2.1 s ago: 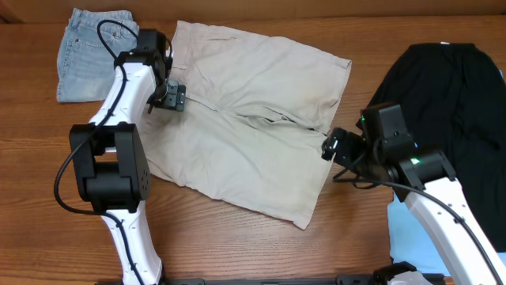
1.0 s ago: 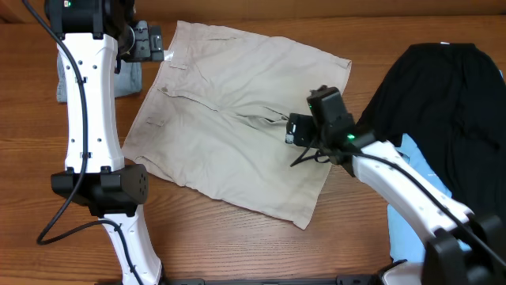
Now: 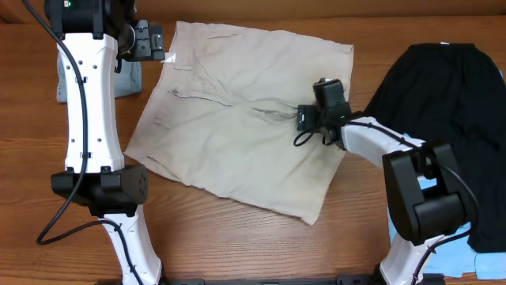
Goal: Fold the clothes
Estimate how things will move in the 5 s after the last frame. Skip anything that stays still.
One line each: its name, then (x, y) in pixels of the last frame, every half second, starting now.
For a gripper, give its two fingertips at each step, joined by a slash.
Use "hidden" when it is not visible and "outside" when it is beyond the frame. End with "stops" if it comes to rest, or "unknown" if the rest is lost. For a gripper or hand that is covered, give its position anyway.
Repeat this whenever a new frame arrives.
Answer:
beige shorts: (247, 118) (270, 112) (270, 112) (270, 112) (270, 112) (270, 112) (270, 112) (270, 112) (270, 112) (270, 113) (259, 112)
robot's left gripper: (110, 54)/(156, 51) (110, 55)/(156, 51) (73, 57)/(130, 47) (86, 122)/(137, 103) (127, 152)/(163, 130) (152, 170)/(178, 149) (165, 158)/(175, 148) (168, 154)/(174, 149) (169, 154)/(173, 150) (166, 154)/(167, 154) (150, 128)/(150, 128)
robot's right gripper: (304, 117)/(333, 117) (325, 109)/(353, 113) (343, 79)/(375, 92) (326, 139)/(366, 158) (320, 157)/(359, 175) (322, 170)/(355, 187) (324, 177)/(352, 194) (329, 205)/(346, 219) (332, 204)/(343, 214) (341, 208)/(341, 208) (355, 157)/(355, 157)

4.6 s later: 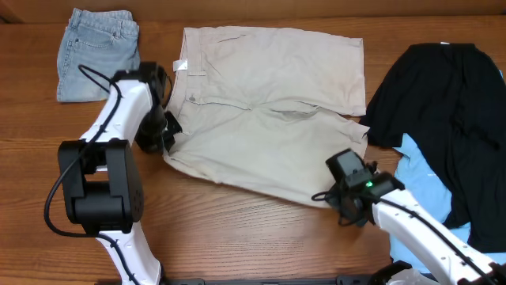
beige shorts: (270, 113) (256, 112) (248, 117) (245, 126) (243, 117) (240, 108) (240, 105) (240, 105) (239, 106) (240, 109) (246, 116)
robot's left gripper: (164, 151)/(165, 151) (147, 129)/(148, 128) (132, 153)/(133, 153) (139, 151)/(139, 150) (134, 110)/(134, 109) (130, 94)/(149, 72) (128, 101)/(162, 82) (136, 107)/(173, 94) (139, 111)/(176, 99) (143, 115)/(179, 103) (155, 116)/(191, 106)
robot's right gripper: (343, 204)/(343, 205) (359, 154)/(359, 154) (371, 172)/(372, 172) (348, 117)/(348, 117) (335, 78)/(335, 78) (317, 64)/(335, 71) (309, 87)/(343, 95) (314, 118)/(340, 124) (319, 129)/(333, 132) (333, 142)/(333, 142) (339, 130)/(354, 135)

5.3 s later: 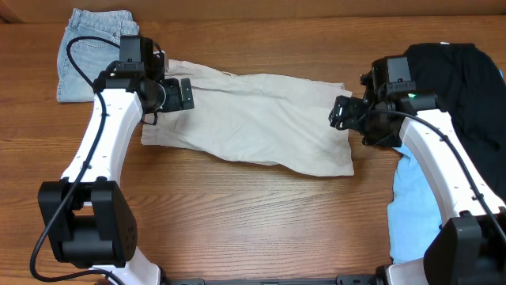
beige shorts: (248, 118) (248, 118) (248, 118) (248, 118) (252, 120) (261, 123) (233, 125) (232, 125) (243, 130) (256, 137) (268, 145)
robot's left gripper: (155, 103)/(191, 97) (141, 96)/(178, 93) (134, 110)/(167, 105) (148, 115)/(178, 111) (172, 111)/(183, 109) (182, 117)/(183, 117) (160, 87)/(161, 87) (174, 79)/(176, 79) (204, 79)/(205, 79) (245, 93)/(246, 93) (278, 114)/(288, 117)
robot's right gripper: (330, 117)/(364, 126) (325, 109)/(355, 115) (321, 111)/(348, 115) (322, 114)/(349, 118) (323, 114)/(350, 118) (325, 113)/(345, 116) (324, 110)/(325, 110) (312, 136)/(312, 136) (310, 154)/(310, 154) stops

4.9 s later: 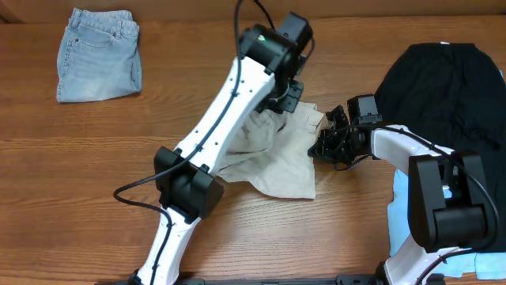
beige shorts: (268, 146) (270, 144) (271, 143) (272, 142) (262, 137) (240, 108) (235, 101) stops
robot's left gripper: (280, 107)/(282, 108) (257, 115)/(289, 126) (256, 109)/(282, 125) (245, 151)/(270, 163) (229, 166)/(252, 175) (197, 120)/(219, 130) (242, 112)/(262, 126) (252, 124)/(271, 136) (242, 128)/(269, 145) (243, 132)/(271, 154) (241, 129)/(267, 150)
robot's right gripper: (309, 153)/(309, 153) (337, 124)/(339, 126) (362, 107)/(377, 116) (364, 113)/(382, 122) stops

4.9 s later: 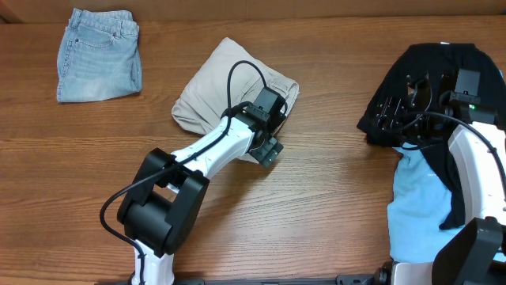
beige shorts: (235, 101) (234, 99) (218, 86) (177, 47) (125, 17) (67, 17) (59, 32) (83, 50) (88, 57) stops
robot's left gripper: (242, 130)/(268, 152) (244, 129)/(255, 138) (234, 125)/(235, 126) (172, 34)/(174, 34) (85, 7)/(87, 7) outside (52, 26)/(54, 26) (101, 63)/(132, 65) (94, 38)/(134, 40) (72, 15)/(126, 16) (72, 16)/(126, 17)
robot's right gripper: (365, 114)/(385, 124) (366, 114)/(385, 123) (366, 114)/(385, 123) (366, 114)/(385, 123) (365, 115)/(385, 124) (365, 115)/(385, 124) (365, 114)/(385, 124) (365, 113)/(386, 124) (362, 112)/(388, 125) (389, 87)/(426, 99) (409, 89)/(455, 98)

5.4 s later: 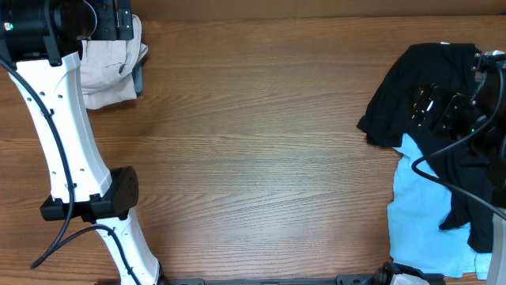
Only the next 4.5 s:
robot's left gripper: (72, 16)/(126, 17) (72, 16)/(126, 17) (72, 16)/(126, 17) (72, 16)/(126, 17) (72, 16)/(126, 17) (72, 16)/(126, 17) (72, 16)/(126, 17) (74, 25)/(128, 26) (89, 127)/(148, 132) (105, 130)/(162, 137)
robot's right gripper: (407, 89)/(453, 98) (367, 103)/(414, 95) (357, 155)/(398, 146) (358, 160)/(399, 154) (357, 162)/(397, 158) stops

